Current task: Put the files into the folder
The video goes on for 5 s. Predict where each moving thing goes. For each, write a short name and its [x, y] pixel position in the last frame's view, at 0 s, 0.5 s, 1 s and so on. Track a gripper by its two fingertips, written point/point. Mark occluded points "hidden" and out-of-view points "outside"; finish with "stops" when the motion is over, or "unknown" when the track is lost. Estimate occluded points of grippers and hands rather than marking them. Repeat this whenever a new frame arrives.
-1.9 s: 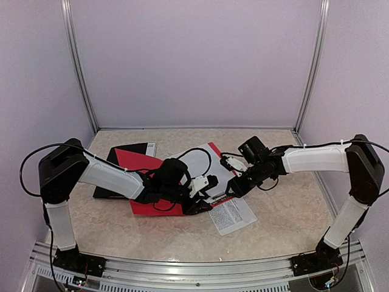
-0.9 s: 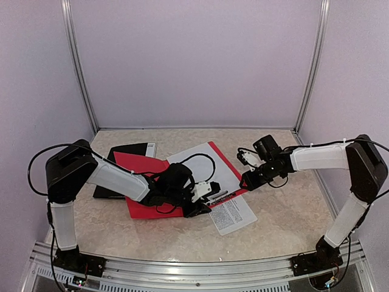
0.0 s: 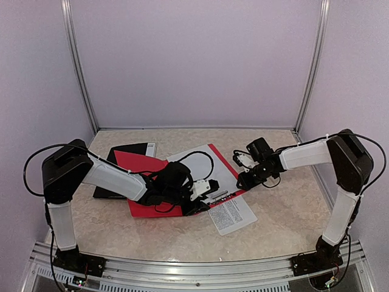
robot's left gripper: [206, 199]/[209, 208] [206, 200]/[208, 209] [209, 201]/[211, 207] [208, 204]/[209, 209] [210, 202]/[211, 205] [213, 200]/[213, 202] [216, 197]/[216, 199] [222, 188]/[223, 191] [215, 192]/[217, 202] [211, 197]/[213, 203] [211, 200]/[213, 204]

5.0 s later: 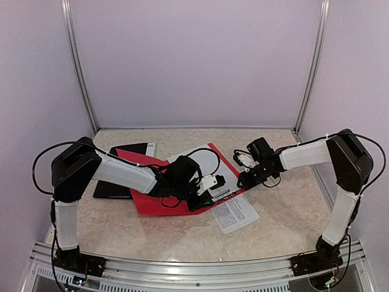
robot's left gripper: [211, 199]/[213, 204] [212, 201]/[213, 205] [213, 202]/[213, 204] [214, 201]/[215, 202] [215, 200]/[215, 201] [215, 199]/[216, 200] [218, 192]/[219, 193] [216, 194]/[217, 195] [218, 195]/[218, 196] [221, 191]/[222, 193] [226, 188]/[227, 191]

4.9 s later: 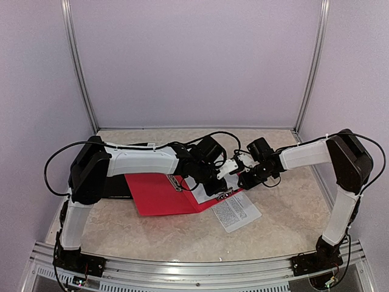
robot's left gripper: [225, 188]/[226, 191] [227, 188]/[229, 193] [226, 187]/[230, 196] [219, 189]/[224, 200] [219, 188]/[224, 197] [220, 191]/[224, 199] [220, 193]/[223, 200] stops
robot's right gripper: [239, 185]/[244, 183] [239, 185]/[244, 183] [239, 185]/[244, 183] [239, 185]/[244, 183] [239, 185]/[244, 183] [239, 185]/[244, 183] [239, 185]/[244, 183] [239, 185]/[244, 183] [238, 185]/[244, 182] [238, 176]/[244, 174] [235, 182]/[241, 180]

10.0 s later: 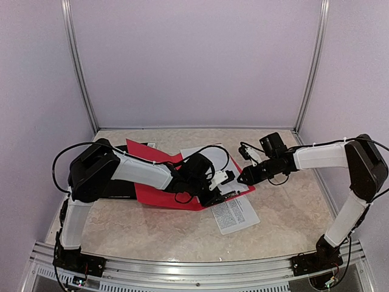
red folder: [187, 175] [187, 176] [187, 176] [187, 176] [185, 179] [189, 182] [196, 185] [198, 185] [198, 185] [197, 188] [196, 189]
blank white sheet: [213, 172] [213, 173] [213, 173] [213, 173] [213, 170] [217, 168] [221, 169] stops
printed text sheet: [233, 210] [233, 211] [232, 212] [232, 212] [232, 212] [238, 211] [250, 209] [255, 208] stops
robot's left gripper: [219, 194]/[223, 201] [215, 188]/[222, 202] [189, 161]/[206, 171] [168, 170]/[187, 174] [172, 181]/[190, 183] [180, 185]/[198, 185] [197, 192]/[213, 191] [175, 166]/[188, 163] [168, 183]/[178, 181] stops
robot's right gripper: [238, 180]/[243, 178] [244, 182]/[249, 180] [232, 170]/[237, 168] [227, 174]/[232, 172] [229, 181]/[234, 179] [238, 177]/[243, 175] [239, 179]/[245, 176] [210, 190]/[218, 185] [199, 196]/[206, 191] stops

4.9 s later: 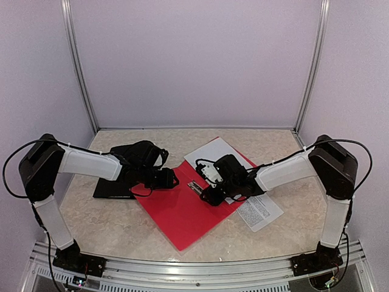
robot's left gripper: [167, 183]/[178, 182] [168, 183]/[179, 183] [168, 183]/[180, 184] [187, 172]/[193, 173] [190, 182]/[194, 183] [192, 183]/[195, 184] [193, 184]/[194, 184] [194, 185]/[194, 185] [193, 186]/[193, 186] [190, 186]/[191, 186] [195, 184]/[195, 184]

